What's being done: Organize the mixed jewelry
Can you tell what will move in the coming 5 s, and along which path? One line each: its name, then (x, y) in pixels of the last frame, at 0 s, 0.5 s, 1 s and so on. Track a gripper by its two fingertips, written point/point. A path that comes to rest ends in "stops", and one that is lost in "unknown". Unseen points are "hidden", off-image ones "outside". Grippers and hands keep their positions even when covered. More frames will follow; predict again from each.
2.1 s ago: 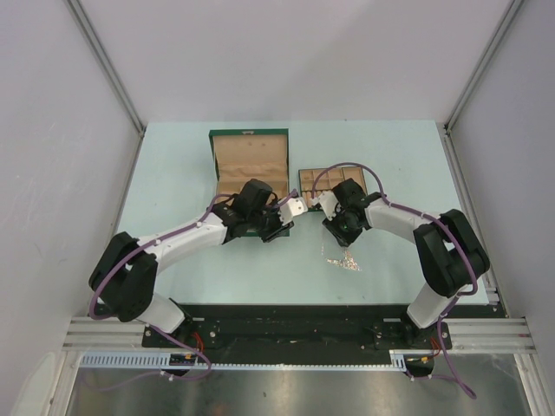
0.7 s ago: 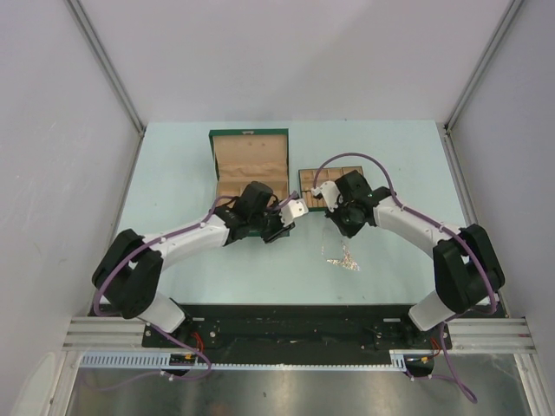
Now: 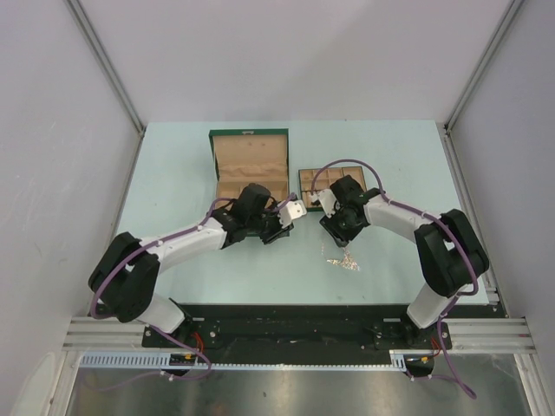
silver chain necklace: (342, 258) (342, 258) (342, 258) (342, 255) (342, 248) (342, 240) stops
robot's left gripper: (283, 226)/(286, 234) (283, 226)/(286, 234) (283, 225)/(286, 233) (286, 226)/(289, 234) (302, 227)/(305, 234) (314, 227)/(318, 233) (328, 231)/(332, 236) (334, 231)/(338, 237) (340, 230)/(343, 236) stops
robot's right gripper: (339, 245)/(345, 237) (341, 246)/(345, 242) (343, 243)/(343, 243) (344, 236)/(344, 236) (344, 235)/(344, 235) (347, 231)/(347, 231) (347, 231)/(347, 231) (346, 228)/(346, 228) stops

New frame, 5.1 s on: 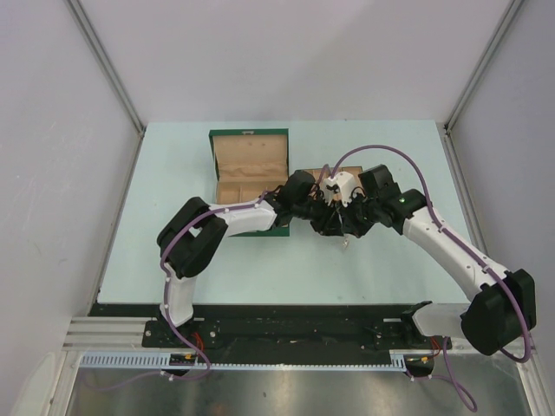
silver chain necklace: (344, 241) (345, 240) (345, 240) (344, 240) (345, 240) (345, 239) (346, 239) (349, 239) (349, 237) (349, 236) (342, 224)
robot's left gripper: (342, 229)/(346, 234) (341, 234)/(345, 240) (341, 235)/(345, 241) (342, 231)/(346, 238) (341, 234)/(345, 240) (341, 237)/(345, 243) (341, 240)/(343, 243) (341, 242)/(341, 242) (341, 239)/(341, 239) (335, 220)/(335, 220) (327, 207)/(327, 207)

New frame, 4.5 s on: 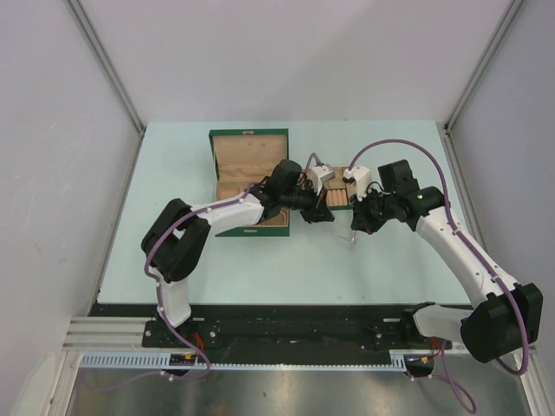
silver chain necklace: (349, 236) (341, 223) (329, 209) (306, 193) (282, 182) (270, 175) (268, 167) (269, 161) (271, 158) stops
robot's left gripper: (334, 219)/(334, 219) (325, 205)/(325, 205) (308, 192)/(308, 192) (288, 179)/(288, 179) (254, 163)/(254, 163) (243, 157)/(243, 157) (241, 149)/(241, 149) (244, 149)/(244, 149) (244, 147)/(244, 147) stops
robot's right gripper: (352, 226)/(352, 226) (349, 221)/(349, 221) (336, 199)/(336, 199) (316, 187)/(316, 187) (293, 172)/(293, 172) (270, 163)/(270, 163) (275, 156)/(275, 156) (278, 147)/(278, 147) (283, 150)/(283, 150) (284, 140)/(284, 140) (285, 141)/(285, 141)

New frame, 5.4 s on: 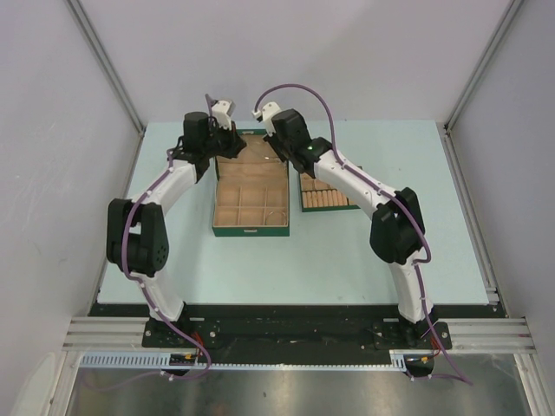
robot's left gripper: (245, 144)/(245, 144) (247, 145)/(247, 145) (248, 143)/(248, 143) (250, 142)/(250, 142) (250, 141)/(250, 141) (249, 141)/(251, 141) (249, 141)/(252, 142) (245, 147)/(252, 149) (242, 155)/(250, 158) (240, 159)/(248, 164) (241, 160)/(247, 166)
robot's right gripper: (284, 145)/(284, 145) (283, 142)/(283, 142) (283, 148)/(283, 148) (285, 156)/(285, 156) (284, 158)/(284, 158) (282, 151)/(282, 151) (281, 149)/(281, 149) (278, 151)/(278, 151) (276, 143)/(276, 143) stops

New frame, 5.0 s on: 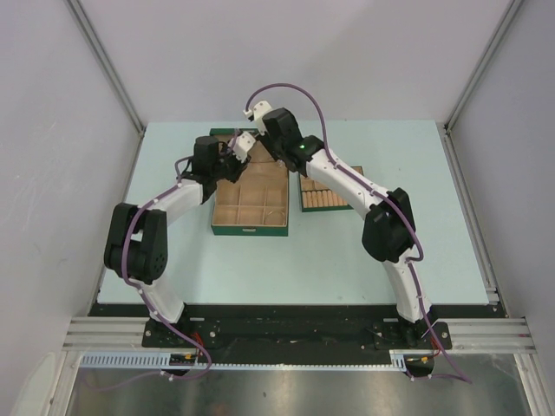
robot's left gripper: (241, 160)/(247, 166) (243, 162)/(248, 168) (242, 166)/(246, 171) (242, 169)/(245, 173) (243, 174)/(243, 174) (241, 174)/(242, 176) (237, 171)/(242, 179) (236, 166)/(242, 177) (236, 162)/(242, 175) stops

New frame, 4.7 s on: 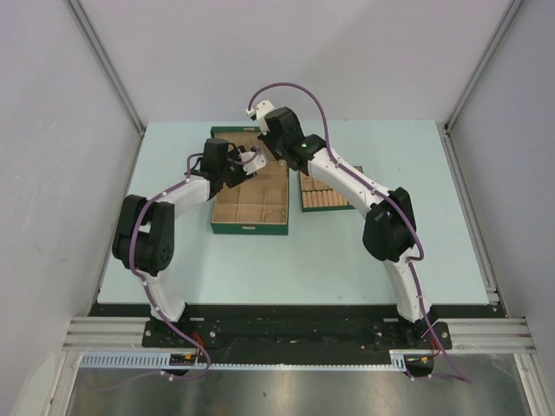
green jewelry box with tan lining: (251, 180) (251, 182) (251, 182) (251, 183) (251, 184) (252, 186) (253, 187) stops
robot's left gripper: (236, 162)/(242, 174) (237, 167)/(238, 169) (238, 169)/(238, 169) (238, 171)/(238, 171) (238, 174)/(238, 174) (239, 175)/(239, 175) (240, 177)/(240, 177) (239, 180)/(239, 180) stops
robot's right gripper: (279, 144)/(279, 144) (279, 145)/(279, 145) (277, 143)/(277, 143) (271, 140)/(271, 140) (271, 139)/(271, 139) (268, 140)/(268, 140) (263, 142)/(263, 142) (265, 145)/(265, 145) (267, 148)/(267, 148) (269, 152)/(270, 152) (269, 155)/(273, 151)

